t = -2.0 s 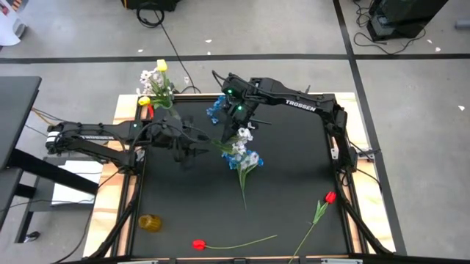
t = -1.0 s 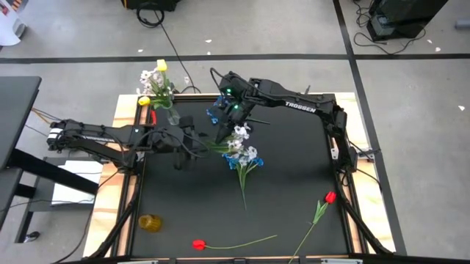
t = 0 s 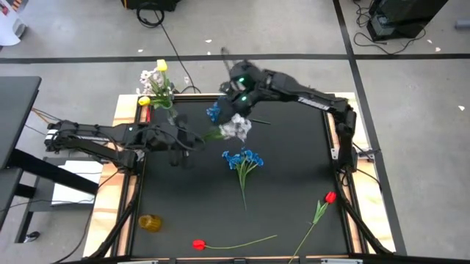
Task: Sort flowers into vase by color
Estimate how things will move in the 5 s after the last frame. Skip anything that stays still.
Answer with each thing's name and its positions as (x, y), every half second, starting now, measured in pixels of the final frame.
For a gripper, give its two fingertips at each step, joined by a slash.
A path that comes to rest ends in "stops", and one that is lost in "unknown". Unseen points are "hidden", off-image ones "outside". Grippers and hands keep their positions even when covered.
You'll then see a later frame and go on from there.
white flower bunch: (226, 130) (206, 111) (186, 93) (178, 85) (178, 85) (178, 84) (178, 84) (177, 83) (172, 81) (163, 77) (154, 74)
left gripper: (205, 142)/(204, 139) (194, 130)/(193, 127) (183, 118)/(182, 115) (179, 113)/(178, 111) (179, 113)/(178, 111) (179, 113)/(178, 111) (179, 113)/(178, 111) (180, 112)/(179, 110) (178, 107)/(177, 105) (175, 99)/(173, 97) (171, 92)/(170, 89)
right gripper: (212, 122)/(224, 127) (247, 110)/(254, 114) (283, 98)/(285, 102) (297, 107)/(297, 110) (298, 129)/(298, 130) (303, 126)/(303, 128) (296, 127)/(296, 130) (293, 125)/(293, 135) (293, 124)/(294, 139) stops

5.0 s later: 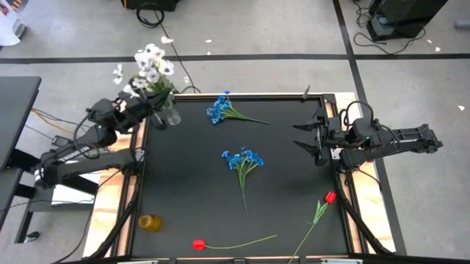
white flower bunch: (154, 74) (157, 70) (160, 68) (154, 65) (163, 76) (169, 77) (174, 79) (173, 76) (167, 72) (164, 71) (168, 74)
left gripper: (171, 92)/(170, 89) (173, 85)/(171, 83) (172, 81)/(170, 79) (159, 79)/(157, 78) (169, 90)/(167, 89) (175, 92)/(173, 91) (181, 94)/(179, 93) (178, 88)/(176, 88) (171, 82)/(169, 81) stops

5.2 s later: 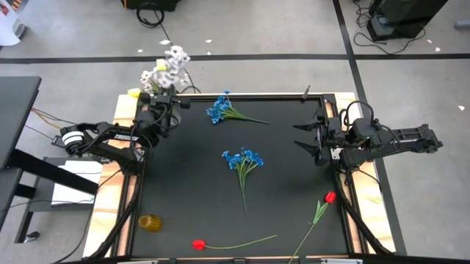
white flower bunch: (171, 76) (164, 83) (156, 90) (150, 93) (148, 91) (148, 90) (152, 90) (155, 91) (157, 91) (158, 92) (164, 96)
left gripper: (173, 87)/(171, 86) (168, 93)/(165, 92) (162, 100)/(160, 99) (157, 102)/(155, 101) (156, 99)/(154, 98) (157, 98)/(155, 97) (159, 96)/(157, 95) (159, 96)/(156, 95) (159, 96)/(156, 95) (159, 97)/(157, 96) (165, 101)/(162, 100)

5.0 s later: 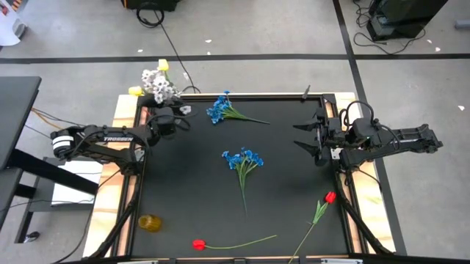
left gripper: (165, 101)/(162, 100) (165, 99)/(163, 98) (166, 96)/(163, 96) (166, 94)/(163, 93) (169, 96)/(163, 94) (171, 97)/(163, 95) (173, 98)/(161, 95) (174, 98)/(158, 94) (176, 100)/(156, 96) (176, 103)/(156, 98) (177, 106)/(157, 100)

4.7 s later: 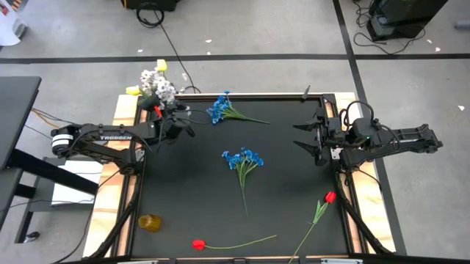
left gripper: (176, 103)/(156, 98) (178, 107)/(157, 100) (179, 109)/(159, 102) (180, 111)/(161, 103) (182, 114)/(164, 105) (187, 118)/(170, 109) (193, 126)/(179, 114) (203, 137)/(192, 123) (212, 147)/(203, 132) (212, 162)/(212, 145) (216, 162)/(218, 150)

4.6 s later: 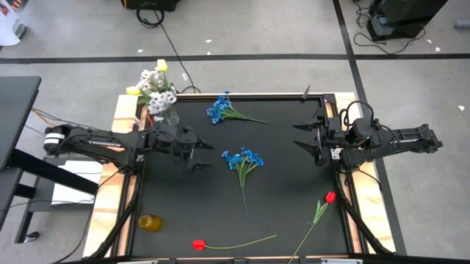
slim red tulip: (156, 116) (158, 118) (160, 119) (160, 122) (160, 125) hidden hidden hidden hidden hidden hidden
left gripper: (211, 165)/(214, 148) (217, 161)/(219, 150) (223, 158)/(224, 152) (223, 162)/(223, 158) (216, 163)/(216, 160) (204, 162)/(204, 160) (199, 167)/(199, 165) (198, 169)/(198, 167) (200, 163)/(200, 161) (201, 159)/(201, 157) (201, 158)/(201, 156)
right gripper: (292, 125)/(293, 141) (292, 125)/(293, 141) (292, 125)/(293, 141) (296, 123)/(297, 132) (284, 135)/(285, 138) (258, 173)/(259, 177) (257, 212)/(262, 218) (275, 241)/(286, 248) (293, 230)/(305, 237) (302, 221)/(314, 227) (308, 224)/(314, 227)

